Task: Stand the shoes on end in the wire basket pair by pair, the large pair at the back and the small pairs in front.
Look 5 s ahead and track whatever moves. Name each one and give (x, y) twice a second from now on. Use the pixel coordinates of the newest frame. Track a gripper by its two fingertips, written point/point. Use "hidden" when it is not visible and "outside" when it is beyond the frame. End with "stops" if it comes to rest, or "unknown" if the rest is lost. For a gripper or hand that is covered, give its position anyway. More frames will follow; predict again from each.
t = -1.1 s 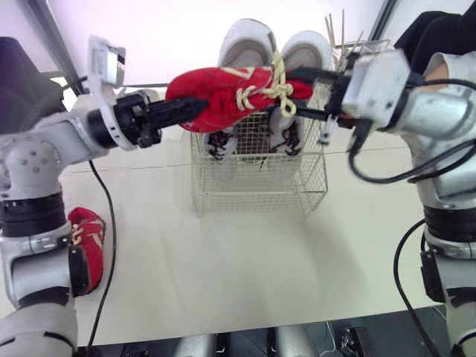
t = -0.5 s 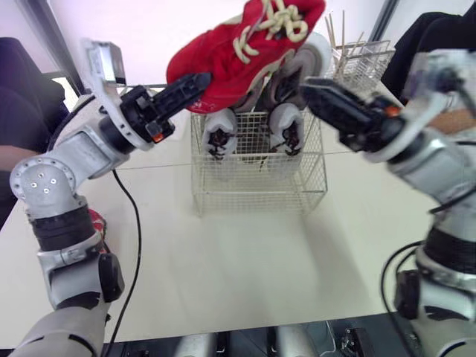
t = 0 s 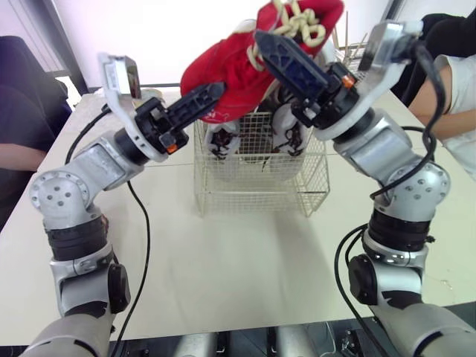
small red sneaker with cream laces: (259, 59) (257, 63) (273, 105) (288, 147) (293, 172) (278, 173) stops
small red sneaker with cream laces: (80, 253) (80, 253) (80, 253) (80, 253) (80, 253) (80, 253) (80, 253) (80, 253) (80, 253) (90, 238) (126, 209)
left gripper: (225, 86)/(216, 90) (228, 91)/(219, 95) (220, 116)/(208, 112) (213, 141)/(198, 128) (208, 156)/(191, 137) (205, 157)/(188, 138) (172, 158)/(149, 141) (111, 196)/(97, 189) (86, 221)/(80, 222) (93, 215)/(87, 212) (126, 203)/(118, 182)
right gripper: (254, 32)/(266, 63) (259, 36)/(269, 58) (274, 91)/(278, 94) (289, 146)/(286, 131) (295, 187)/(287, 151) (303, 179)/(297, 133) (300, 159)/(294, 102) (286, 160)/(274, 96) (282, 165)/(269, 101) (283, 162)/(271, 100) (283, 160)/(272, 99)

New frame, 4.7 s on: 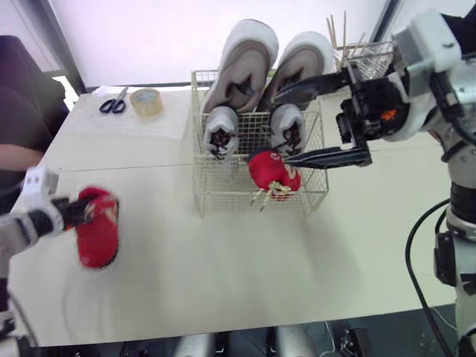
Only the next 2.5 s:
small red sneaker with cream laces: (97, 228) (145, 197) (193, 166) (221, 152) (219, 164) (217, 173)
left gripper: (97, 210)/(91, 204) (146, 197)/(136, 168) (196, 184)/(181, 133) (222, 178)/(201, 121) (213, 183)/(185, 143) (205, 187)/(172, 161)

